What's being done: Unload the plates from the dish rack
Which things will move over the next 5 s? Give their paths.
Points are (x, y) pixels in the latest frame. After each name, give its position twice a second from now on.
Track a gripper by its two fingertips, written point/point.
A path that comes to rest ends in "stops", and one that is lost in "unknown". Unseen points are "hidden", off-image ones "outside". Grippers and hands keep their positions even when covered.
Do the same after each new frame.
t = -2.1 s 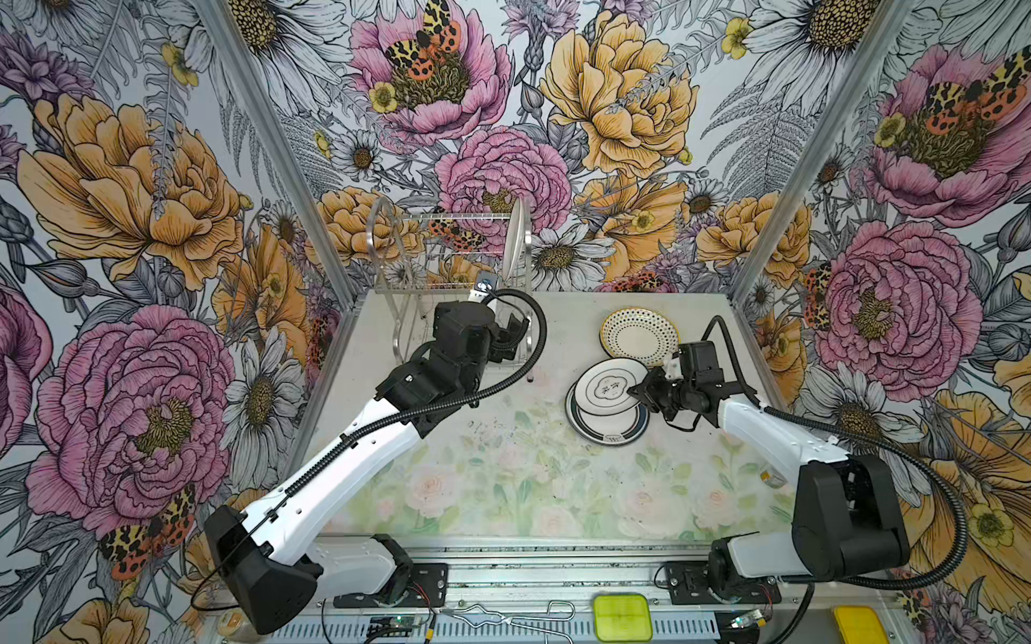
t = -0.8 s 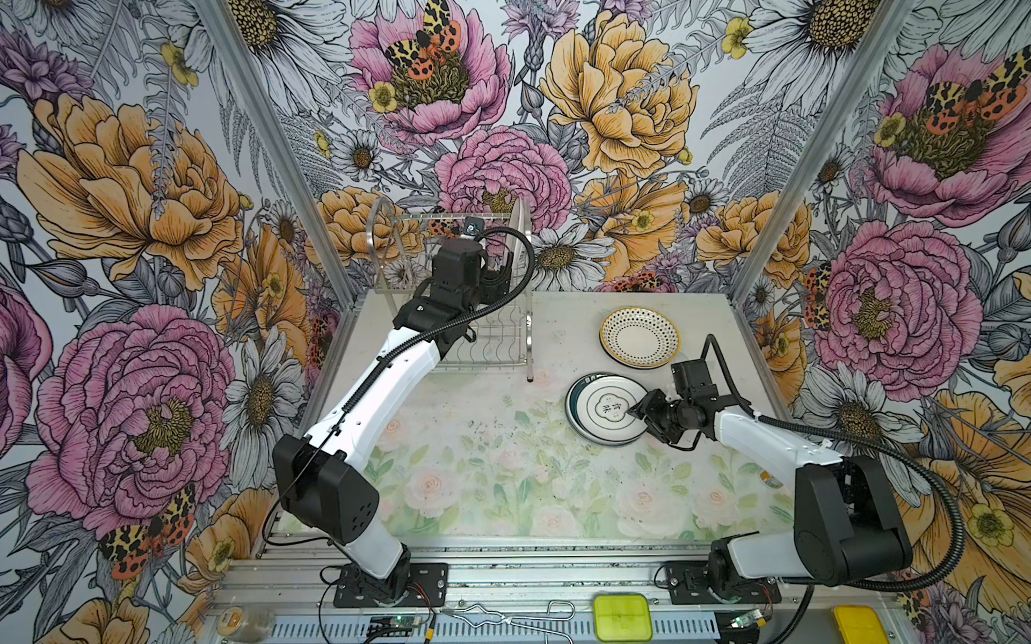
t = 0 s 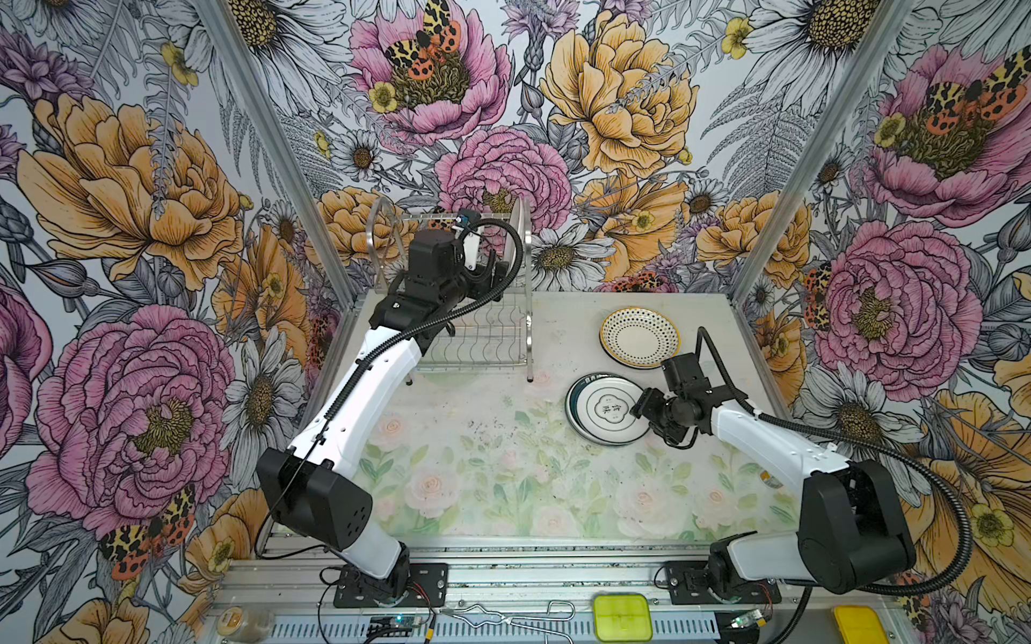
white plate with black rim: (514, 238) (514, 238) (514, 238) (514, 238) (514, 238) (510, 231) (506, 223) (501, 214) (546, 222) (594, 343) (599, 365)
robot's left gripper: (464, 252)/(509, 266) (482, 257)/(517, 269) (496, 252)/(522, 262) (505, 255)/(517, 260) (505, 256)/(512, 259) (507, 257)/(511, 259) (507, 258)/(510, 259) (503, 245)/(506, 246) (537, 264)/(540, 267) (583, 369)/(586, 373) (589, 388)/(590, 391)
robot's right gripper: (632, 411)/(655, 429) (629, 408)/(655, 427) (629, 405)/(656, 425) (629, 404)/(657, 423) (620, 403)/(649, 421) (613, 403)/(643, 418) (620, 395)/(650, 412) (624, 393)/(654, 410) (641, 376)/(669, 395) (673, 344)/(691, 365) (637, 352)/(652, 371)

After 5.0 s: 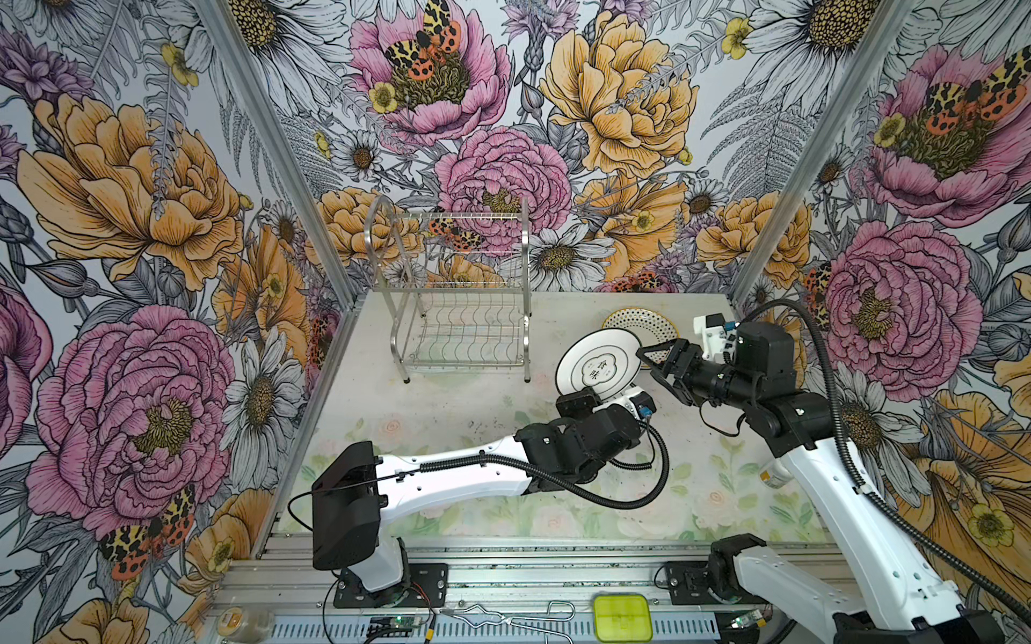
white plate with black rim: (599, 365) (601, 364) (611, 362) (615, 375) (611, 395) (608, 401) stops
robot's left gripper: (589, 388)/(590, 391) (592, 385)/(593, 388) (590, 376)/(598, 396) (528, 351)/(562, 383) (486, 343)/(532, 362) (489, 351)/(535, 369) (502, 358)/(544, 378) (508, 359)/(549, 379) (507, 356)/(548, 376) (496, 353)/(539, 371) (382, 365)/(430, 352)
robot's right gripper: (637, 352)/(652, 371) (622, 363)/(626, 368) (628, 372)/(630, 374) (636, 381)/(637, 383) (630, 400)/(632, 402) (622, 404)/(630, 412) (626, 412)/(641, 424) (628, 413)/(647, 424) (619, 414)/(642, 425) (618, 408)/(653, 421) (684, 345)/(730, 366)

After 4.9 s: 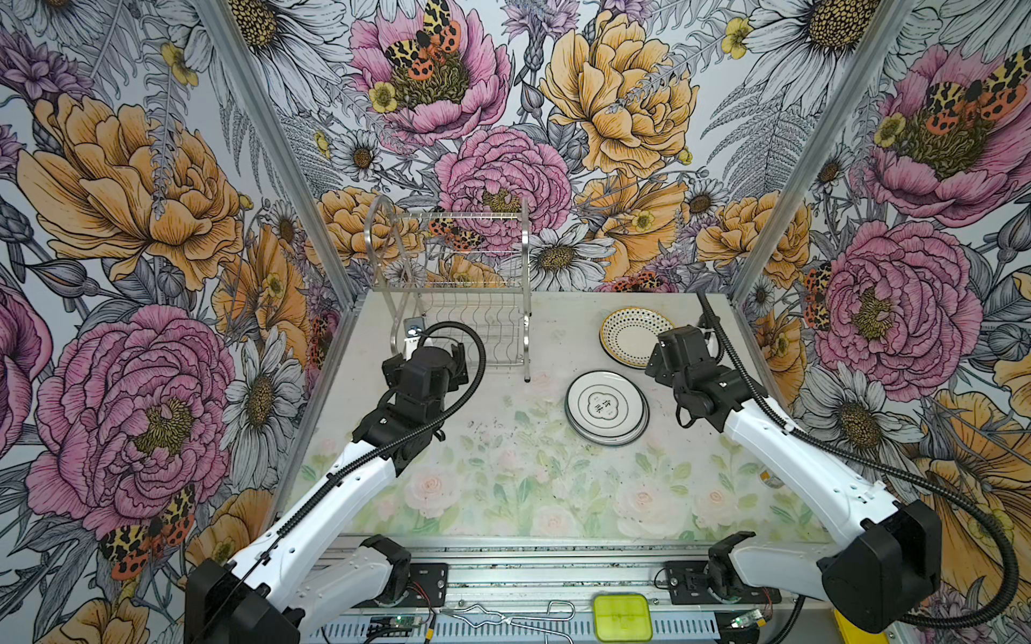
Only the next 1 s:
robot's left gripper: (403, 356)/(452, 349) (353, 386)/(399, 370) (365, 391)/(408, 378)
robot's right gripper: (664, 354)/(710, 371) (679, 377)/(722, 381) (686, 370)/(732, 378)

